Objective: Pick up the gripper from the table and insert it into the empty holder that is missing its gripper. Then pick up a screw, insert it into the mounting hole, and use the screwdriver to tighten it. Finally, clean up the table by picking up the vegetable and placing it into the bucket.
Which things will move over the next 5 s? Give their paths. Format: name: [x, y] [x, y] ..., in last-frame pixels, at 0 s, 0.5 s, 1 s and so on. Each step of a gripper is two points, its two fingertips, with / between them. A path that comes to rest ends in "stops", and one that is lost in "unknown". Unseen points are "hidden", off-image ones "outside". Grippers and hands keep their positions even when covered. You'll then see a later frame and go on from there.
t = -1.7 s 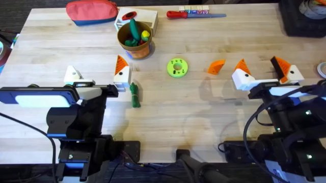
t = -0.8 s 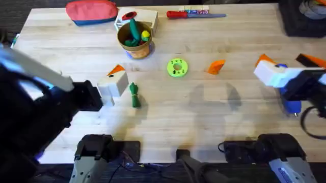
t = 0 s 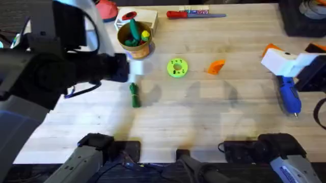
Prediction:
left gripper: [119, 55]/[140, 68] [142, 43]/[177, 51] [149, 41]/[193, 49] [131, 52]/[178, 66] [125, 62]/[170, 81] [134, 68]/[174, 90] [137, 69]/[176, 93] [146, 74]/[181, 106] stops
right gripper: [270, 44]/[310, 44] [270, 44]/[310, 44] [270, 44]/[310, 44] [270, 44]/[310, 44] [270, 44]/[310, 44] [270, 44]/[310, 44] [270, 45]/[309, 45] [259, 53]/[292, 51] [225, 68]/[242, 56] [210, 71]/[223, 58] [211, 70]/[220, 62]

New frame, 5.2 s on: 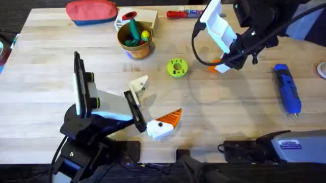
orange gripper finger: [215, 67] [219, 59] [211, 64] [185, 77] [166, 85] [159, 84] [153, 83] [148, 82] [144, 81] [147, 83] [150, 86]
left gripper: [148, 75]/[182, 108] [148, 75]/[182, 108] [148, 75]/[182, 108] [148, 75]/[182, 108] [148, 75]/[182, 108] [146, 74]/[181, 106] [145, 74]/[180, 104] [143, 73]/[179, 101] [140, 72]/[177, 98] [143, 73]/[179, 102] [146, 75]/[181, 106]
right gripper: [213, 69]/[217, 65] [216, 60]/[220, 56] [214, 66]/[215, 62] [191, 81]/[190, 78] [173, 88]/[172, 85] [166, 87]/[165, 84] [158, 86]/[157, 83] [152, 85]/[151, 82] [148, 82]/[147, 79] [149, 87]/[148, 82] [150, 92]/[148, 86]

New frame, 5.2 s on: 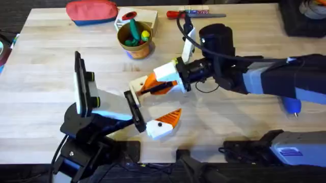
left gripper: [147, 76]/[181, 108] [160, 82]/[182, 112] [170, 87]/[183, 115] stops
right gripper: [151, 94]/[148, 87] [159, 78]/[154, 70] [171, 61]/[161, 52] [182, 53]/[177, 45] [174, 69]/[182, 60] [171, 75]/[177, 68] [173, 74]/[176, 70] [173, 73]/[175, 71] [174, 65]/[176, 63] [172, 50]/[174, 48] [163, 63]/[165, 61]

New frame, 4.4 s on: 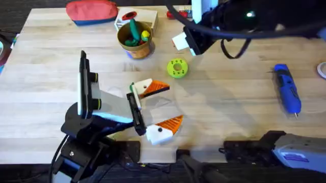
orange gripper finger: [155, 88] hidden hidden hidden hidden hidden [155, 87] [157, 92] [160, 99] [161, 101] [161, 101]
small black screw: hidden hidden hidden hidden hidden hidden [145, 86] [147, 91] [149, 99] [150, 101] [150, 101]
left gripper: [170, 87]/[183, 115] [170, 87]/[183, 115] [170, 87]/[183, 116] [170, 87]/[183, 116] [170, 87]/[183, 116] [170, 87]/[183, 116] [170, 87]/[183, 116] [172, 92]/[181, 111] [175, 98]/[178, 104] [176, 101]/[177, 102] [176, 101]/[177, 102]
right gripper: [174, 47]/[176, 45] [165, 61]/[167, 59] [156, 74]/[158, 72] [147, 87]/[149, 85] [145, 89]/[148, 84] [143, 91]/[147, 84] [169, 79]/[190, 60] [219, 86]/[248, 65] [230, 95]/[258, 83] [230, 92]/[258, 85] [248, 87]/[272, 80]

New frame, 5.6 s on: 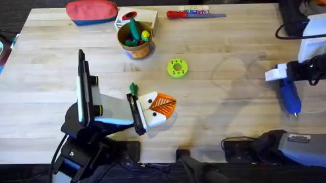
blue electric screwdriver: [288, 89] [288, 90] [284, 90] [290, 81] [304, 66] [276, 76] [271, 87] [275, 89] stops
right gripper: [268, 81]/[288, 75] [267, 82]/[286, 75] [269, 78]/[284, 74] [282, 65]/[296, 64] [304, 48]/[317, 49] [273, 60]/[286, 59] [253, 78]/[268, 71] [249, 84]/[270, 72] [252, 83]/[271, 71] [253, 86]/[271, 73] [253, 86]/[269, 76]

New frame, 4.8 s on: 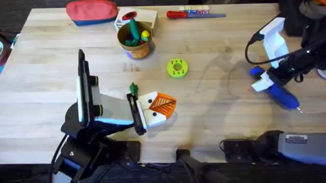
blue electric screwdriver: [275, 88] [271, 90] [267, 85] [283, 64] [276, 51] [244, 36] [201, 34] [182, 41] [168, 49] [161, 51] [157, 51]
right gripper: [252, 88]/[270, 76] [255, 82]/[266, 76] [253, 76]/[266, 71] [278, 49]/[292, 49] [276, 35]/[292, 37] [246, 17]/[262, 20] [201, 10]/[220, 4] [178, 23]/[199, 12] [161, 40]/[183, 24] [152, 46]/[175, 28] [149, 44]/[173, 27]

